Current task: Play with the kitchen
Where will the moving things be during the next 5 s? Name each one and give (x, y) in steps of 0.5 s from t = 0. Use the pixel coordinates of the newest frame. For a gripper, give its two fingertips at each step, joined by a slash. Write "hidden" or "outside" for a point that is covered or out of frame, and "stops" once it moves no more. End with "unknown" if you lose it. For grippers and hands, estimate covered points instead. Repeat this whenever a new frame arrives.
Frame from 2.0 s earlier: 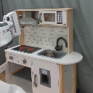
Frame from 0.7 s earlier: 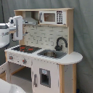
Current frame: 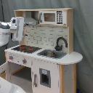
gripper: (29, 25)/(28, 34) (30, 25)/(28, 34) (32, 25)/(30, 34) (34, 26)/(31, 34) (37, 28)/(33, 36) (39, 33)/(36, 40) (41, 36)/(37, 42) (42, 40)/(39, 45) (43, 44)/(40, 47) (44, 46)/(41, 49) (46, 47)/(44, 49)

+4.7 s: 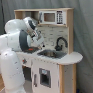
small steel pot: (50, 54) (50, 54) (50, 54) (50, 54) (50, 54) (49, 54) (48, 51) hidden hidden hidden hidden
gripper: (44, 47)/(42, 49) (46, 47)/(44, 49) (47, 50)/(46, 52) (47, 50)/(46, 53) (47, 52)/(46, 54) (47, 53)/(46, 55) (46, 50)/(46, 50) (42, 45)/(42, 45) (34, 43)/(34, 43) (28, 44)/(28, 44) (25, 44)/(25, 44)

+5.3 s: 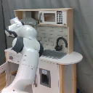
gripper: (24, 43)/(24, 43) (23, 43)/(23, 43) (23, 42)/(23, 42) (23, 41)/(23, 41) (21, 42)/(21, 42) (19, 42)/(19, 42) (20, 40)/(20, 40) (19, 39)/(21, 41) (16, 33)/(19, 38) (9, 29)/(13, 33) (5, 28)/(8, 32)

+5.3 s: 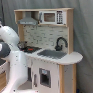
gripper: (2, 28)/(6, 32) (0, 26)/(3, 31) outside/(1, 30) outside outside outside outside outside outside outside outside

